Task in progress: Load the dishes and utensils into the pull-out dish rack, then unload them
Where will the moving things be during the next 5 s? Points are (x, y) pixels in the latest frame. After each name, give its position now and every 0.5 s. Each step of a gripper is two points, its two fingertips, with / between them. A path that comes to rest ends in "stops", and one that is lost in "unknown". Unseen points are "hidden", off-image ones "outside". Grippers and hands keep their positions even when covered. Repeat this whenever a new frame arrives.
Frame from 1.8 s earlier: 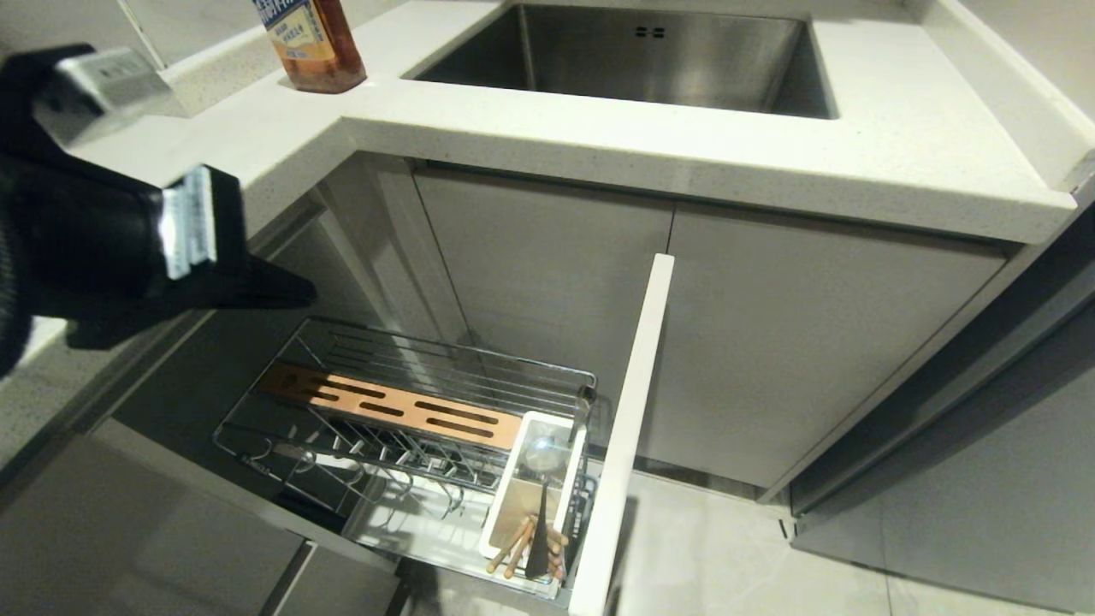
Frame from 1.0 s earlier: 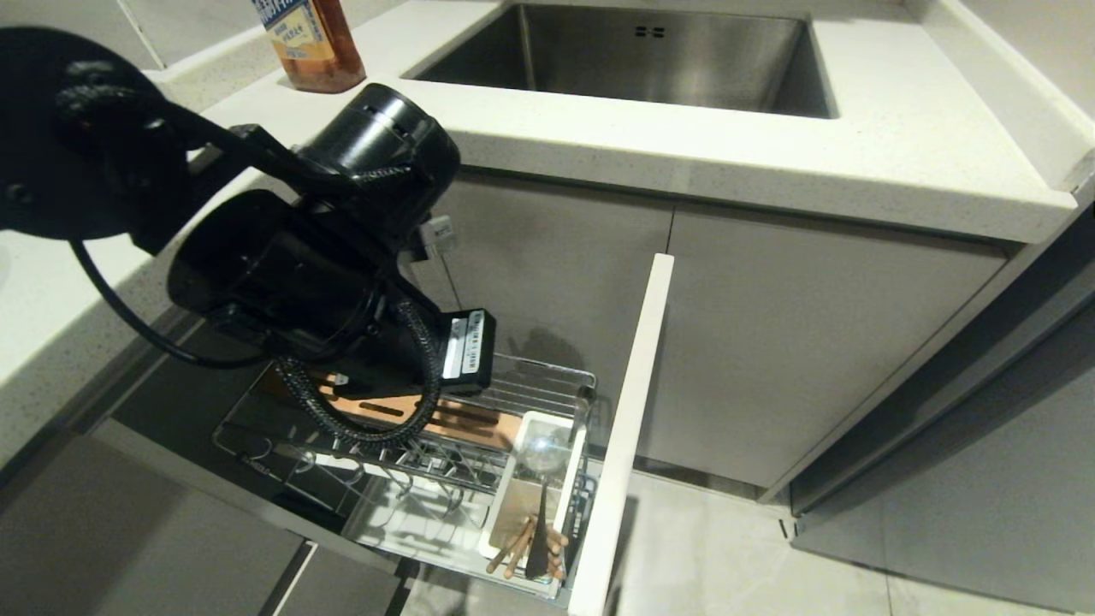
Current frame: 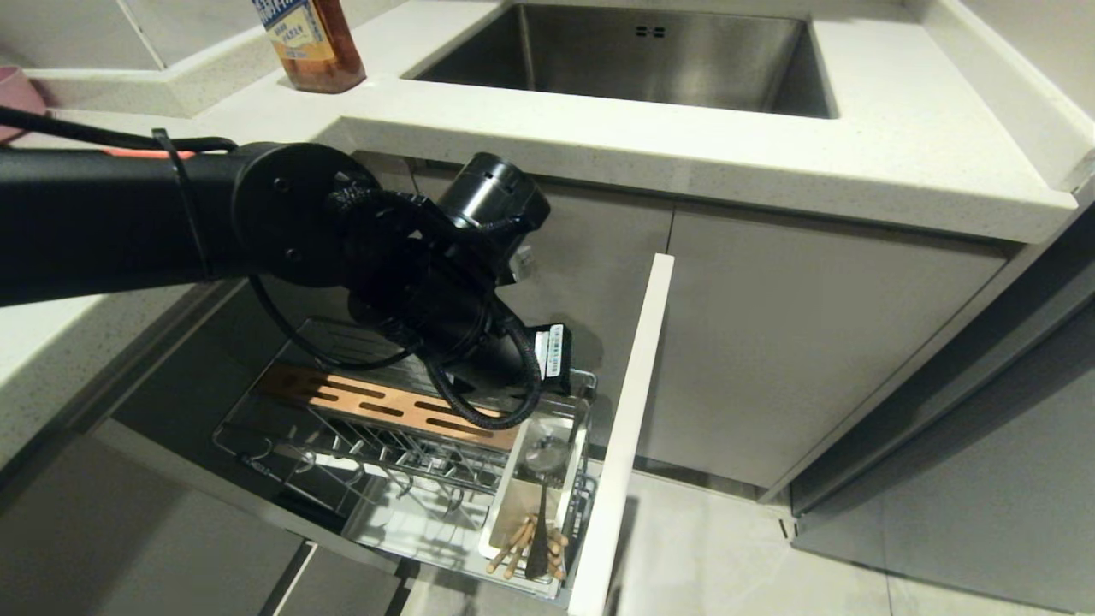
robot's left gripper: (539, 400)/(569, 399) (531, 401)/(598, 397) (522, 399)/(598, 390) (506, 398)/(586, 392) (499, 383)/(583, 373) (517, 396)/(606, 384) (521, 413)/(608, 404) (509, 412)/(595, 407) (491, 409)/(578, 409) (510, 415)/(599, 413) (524, 422)/(612, 419)

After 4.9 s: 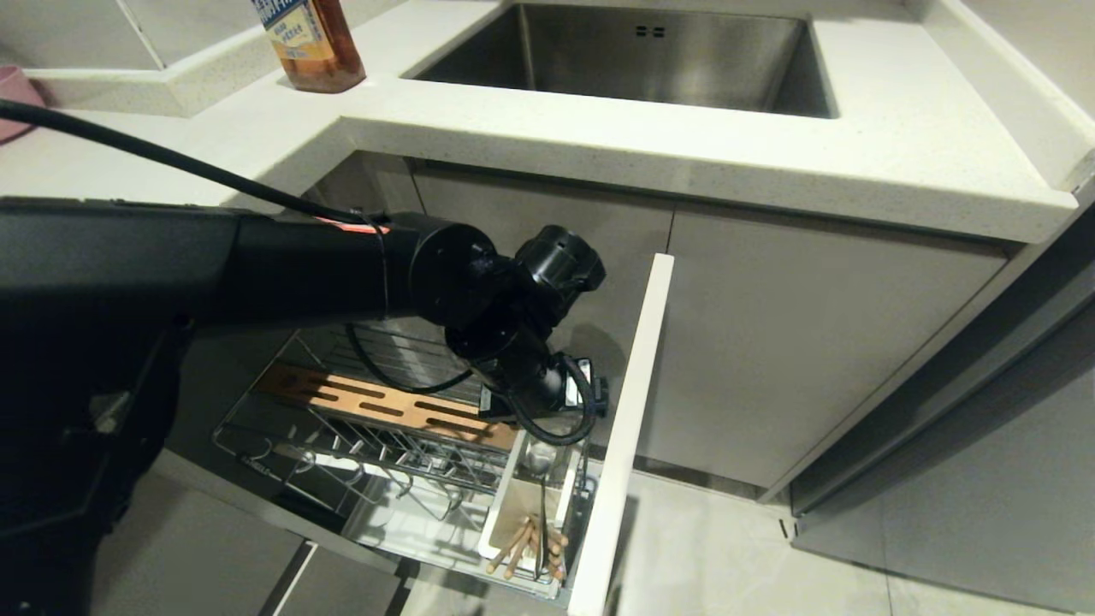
metal spoon: (542, 495) (542, 495) (542, 495) (545, 457) (547, 449) stops
robot's left gripper: (521, 424)/(609, 421) (529, 422)/(616, 418) (559, 419)/(584, 418) (570, 418)/(571, 418) (566, 413)/(567, 413) (547, 406)/(599, 390) (543, 429)/(615, 402) (542, 436)/(620, 408) (555, 432)/(604, 415) (579, 424)/(580, 424) (573, 416)/(574, 415)

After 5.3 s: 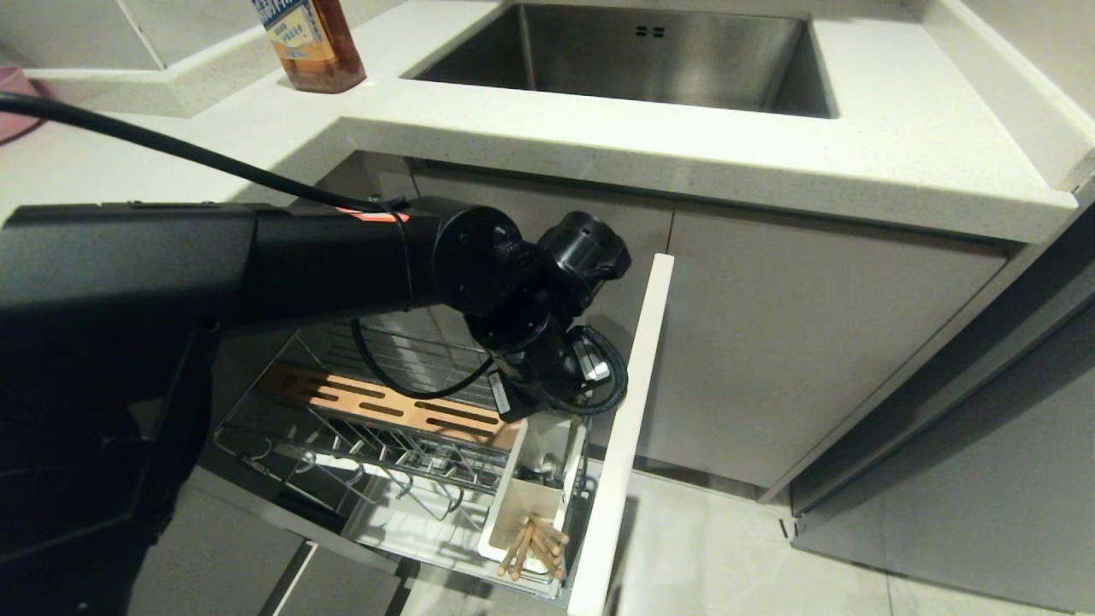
robot's left gripper: (568, 407)/(574, 405) (549, 416)/(602, 394) (544, 428)/(614, 400) (543, 435)/(620, 404) (542, 437)/(621, 405) (567, 427)/(597, 415) (581, 421)/(583, 421) (567, 411)/(574, 409) (511, 455)/(577, 440) (517, 481)/(604, 460) (524, 494)/(614, 473)

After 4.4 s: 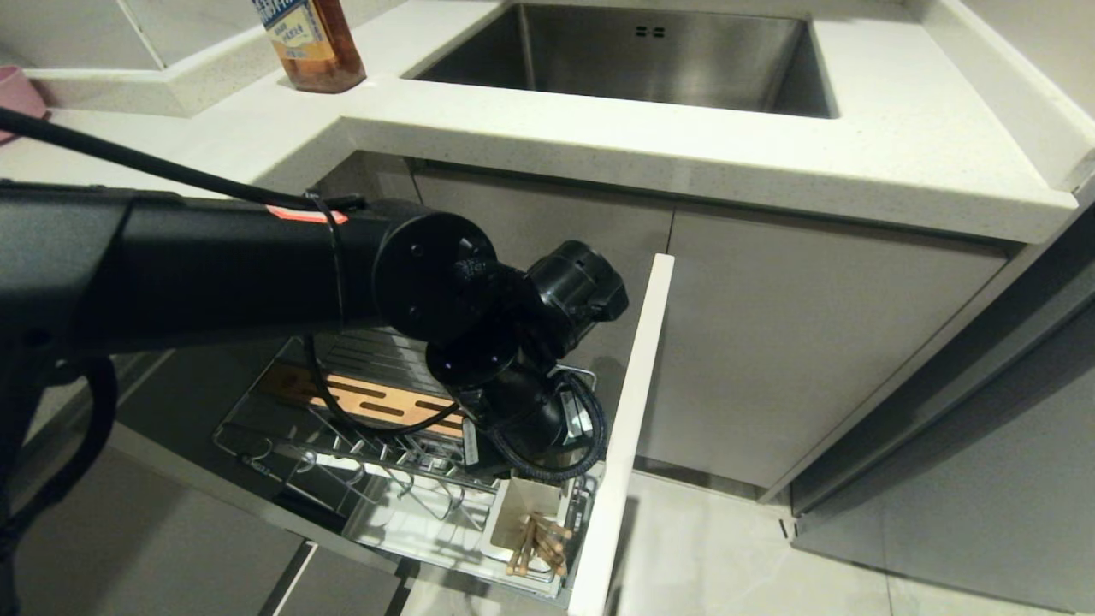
robot's left gripper: (513, 477)/(597, 455) (521, 494)/(611, 474) (527, 490)/(616, 468) (520, 496)/(612, 476) (507, 497)/(603, 478) (514, 506)/(610, 484) (518, 511)/(613, 490) (551, 504)/(584, 497) (566, 497)/(568, 497) (562, 477)/(564, 477) (553, 467)/(555, 467)

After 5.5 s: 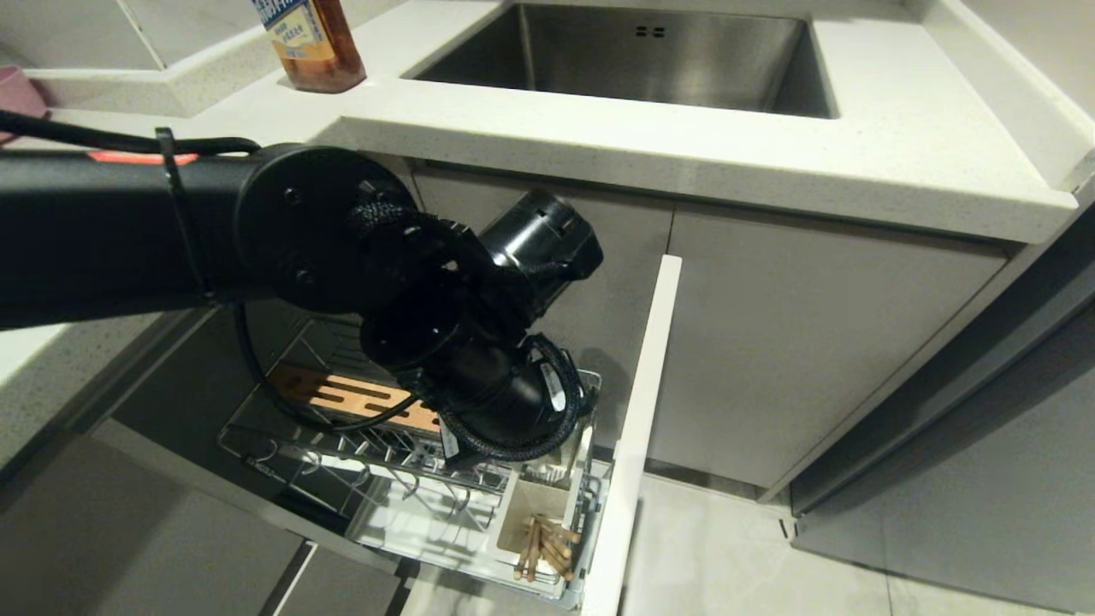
metal spoon: (554, 445) (546, 422) (530, 383) (426, 258) (322, 136) (223, 99) (124, 75) (31, 86) hidden hidden hidden
robot's left gripper: (550, 447)/(552, 447) (545, 434)/(547, 433) (523, 391)/(525, 390) (409, 262)/(411, 260) (241, 115)/(242, 112) (178, 82)/(180, 79) (58, 70)/(61, 69) outside outside outside outside

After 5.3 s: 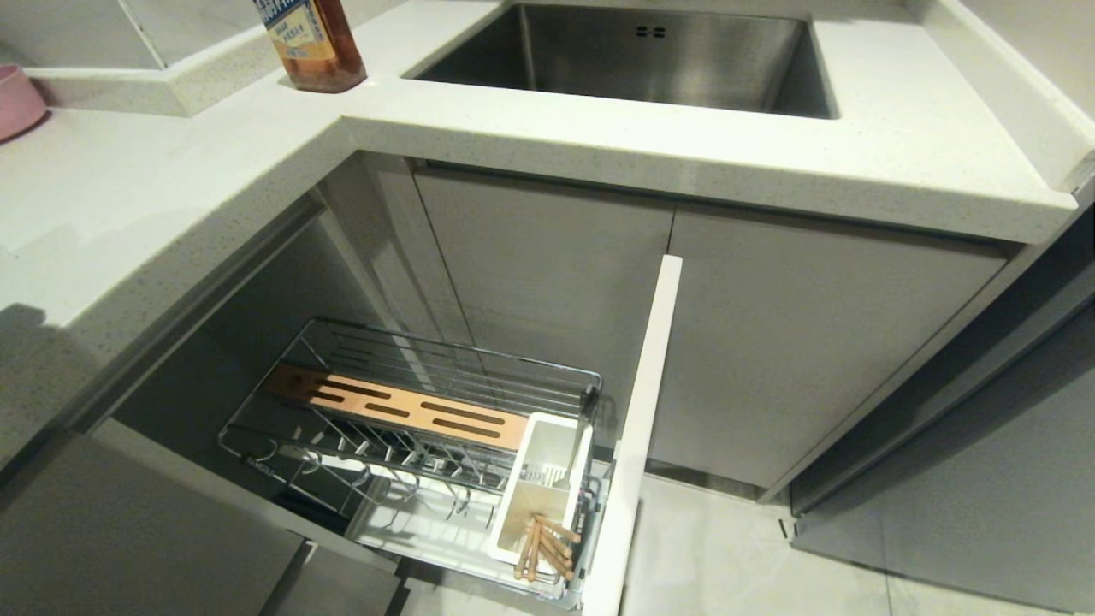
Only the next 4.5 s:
robot's left gripper: outside outside outside outside outside outside outside outside outside (167, 193)/(169, 192)

